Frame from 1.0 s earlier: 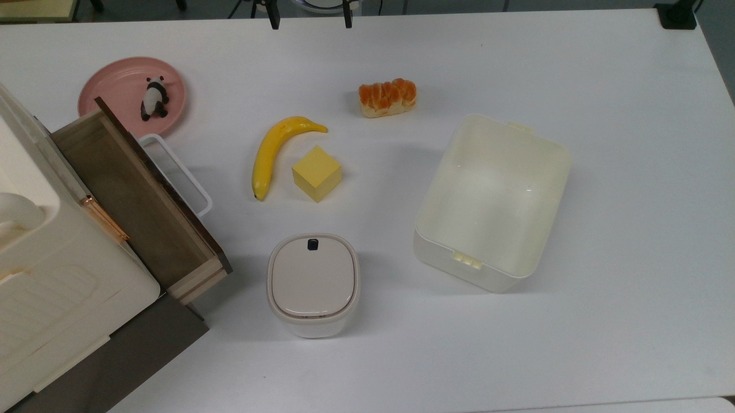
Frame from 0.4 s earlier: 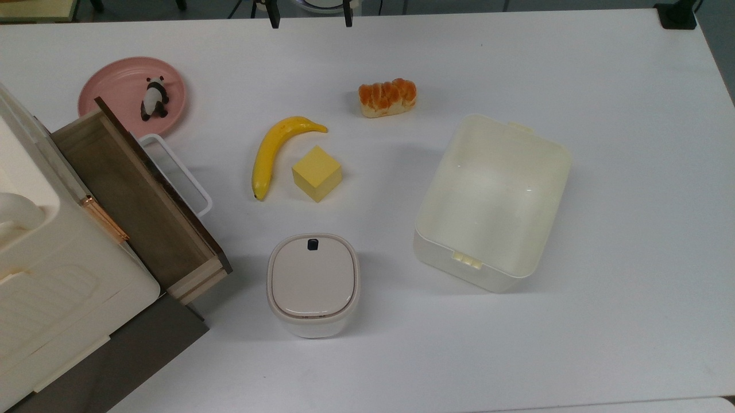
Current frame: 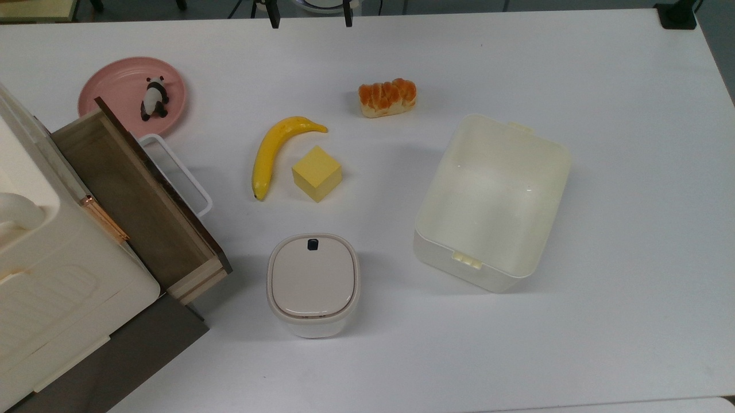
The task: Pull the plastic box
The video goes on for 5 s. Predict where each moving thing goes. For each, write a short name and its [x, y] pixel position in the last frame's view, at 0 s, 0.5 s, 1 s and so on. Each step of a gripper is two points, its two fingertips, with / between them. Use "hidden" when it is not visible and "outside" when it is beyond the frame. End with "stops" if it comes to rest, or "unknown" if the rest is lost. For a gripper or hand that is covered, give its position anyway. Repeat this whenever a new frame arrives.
gripper: [281, 25]/[347, 23] [280, 25]/[346, 23] [280, 25]/[346, 23] [280, 25]/[346, 23] [284, 37]/[351, 29] [320, 64]/[366, 29] [389, 97]/[421, 57] [439, 133]/[462, 91] [452, 163]/[471, 122] [456, 185]/[471, 145] [449, 190]/[467, 151]

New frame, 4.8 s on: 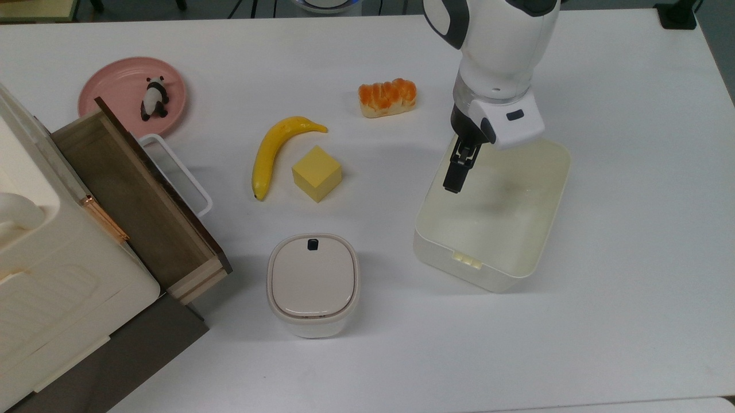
translucent white plastic box: [493, 203] [491, 203] [485, 203] [469, 196] [454, 190] [439, 184] [432, 181] stops
gripper: [454, 189]/[469, 149] [437, 192]/[459, 155] [433, 188]/[457, 152] [418, 176]/[443, 141] [400, 172]/[427, 138] [383, 172]/[411, 139] [377, 169]/[404, 136] [385, 155]/[424, 127] [329, 83]/[388, 75] [270, 28]/[333, 38] [253, 25]/[316, 37]

